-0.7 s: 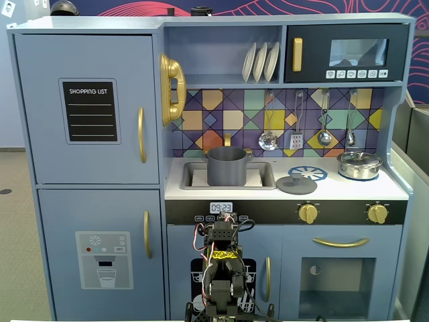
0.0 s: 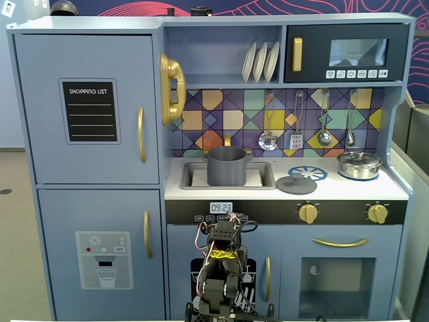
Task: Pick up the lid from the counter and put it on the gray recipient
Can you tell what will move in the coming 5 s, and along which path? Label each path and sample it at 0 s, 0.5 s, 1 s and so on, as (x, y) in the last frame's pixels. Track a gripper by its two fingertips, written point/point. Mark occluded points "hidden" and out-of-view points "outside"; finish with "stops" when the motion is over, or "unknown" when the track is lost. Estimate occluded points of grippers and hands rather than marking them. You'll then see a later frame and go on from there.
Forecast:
gray lid: (296, 184) (296, 184) (296, 184) (296, 184) (296, 184) (296, 184) (289, 174) (280, 162) (271, 149) (242, 143) (230, 150)
black robot gripper: (231, 235)/(235, 235) (248, 204)/(257, 205) (267, 184)/(280, 186) (283, 182)/(297, 183) (288, 181)/(300, 182) (292, 180)/(303, 181) (286, 170)/(295, 171) (277, 157)/(285, 158) (268, 145)/(275, 145) (239, 138)/(246, 138) (227, 144)/(234, 144)

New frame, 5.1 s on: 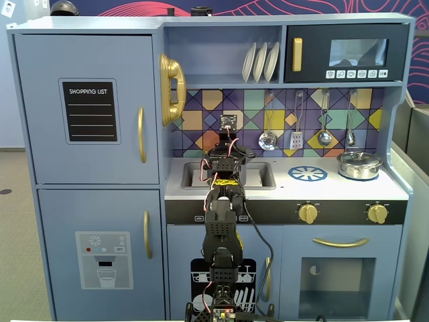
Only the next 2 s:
black robot gripper: (225, 146)/(232, 146) (223, 146)/(234, 146) (219, 146)/(234, 146) (215, 173)/(227, 173) (219, 211)/(226, 211)

